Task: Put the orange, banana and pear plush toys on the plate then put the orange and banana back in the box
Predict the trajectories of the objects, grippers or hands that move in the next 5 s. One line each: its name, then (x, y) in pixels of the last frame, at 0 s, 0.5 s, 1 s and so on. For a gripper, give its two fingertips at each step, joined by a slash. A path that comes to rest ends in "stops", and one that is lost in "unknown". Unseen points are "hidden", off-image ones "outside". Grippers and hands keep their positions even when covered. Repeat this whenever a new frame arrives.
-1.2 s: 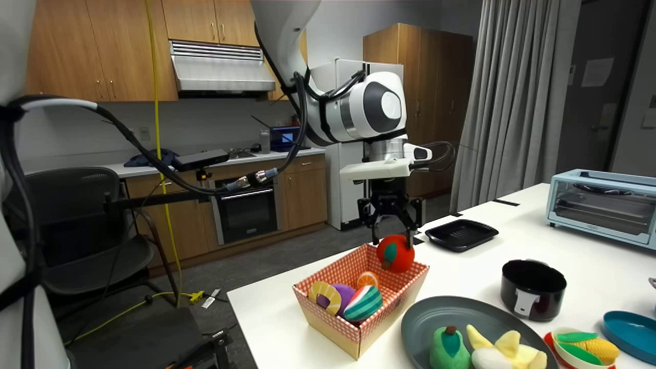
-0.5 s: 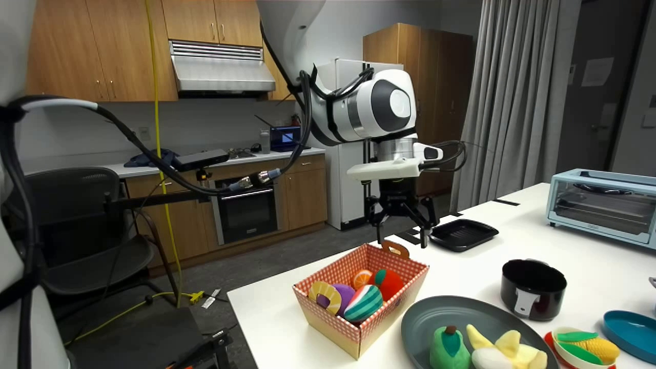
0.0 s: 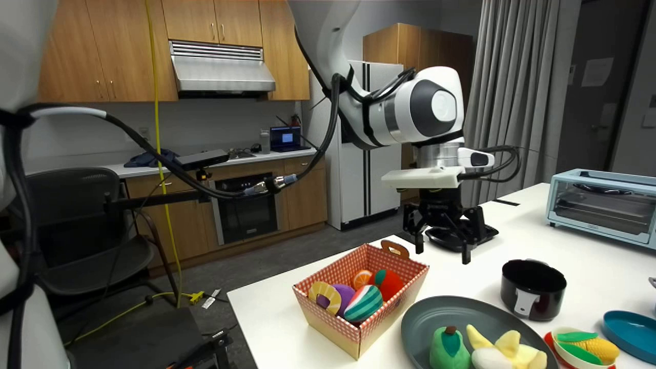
peeled banana plush toy: (504, 354) (504, 354) (504, 354) (504, 354) (504, 354) (504, 354) (504, 354) (504, 354) (508, 354) (509, 352) (503, 322)
gripper: (466, 262)/(423, 254) (497, 289)/(458, 271) (511, 313)/(479, 290) (503, 333)/(477, 308) (497, 345)/(476, 320) (498, 347)/(480, 322) (499, 350)/(484, 326) (496, 354)/(486, 332) (490, 356)/(486, 344) (487, 350)/(487, 350) (488, 320)/(487, 320)

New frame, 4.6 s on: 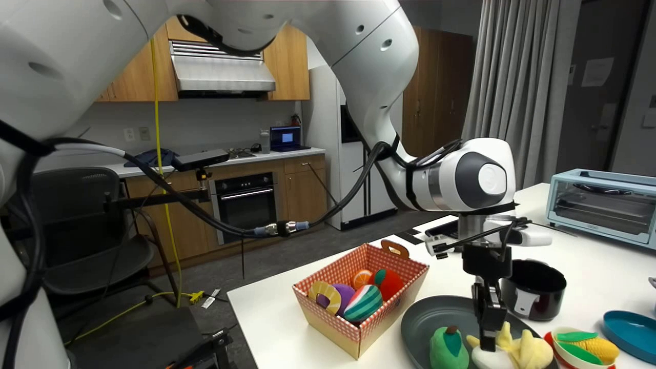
peeled banana plush toy: (509, 352) (502, 314) (484, 257) (461, 230) (420, 235) (380, 239) (350, 260) (342, 284) stops
gripper: (489, 349)/(489, 349) (485, 308)/(484, 308) (478, 254)/(477, 254) (450, 223)/(450, 223) (398, 217)/(397, 217) (365, 227)/(365, 227) (347, 240)/(341, 239) (361, 243)/(338, 239) (342, 238)/(314, 225) (341, 222)/(312, 206) (345, 209)/(315, 195)

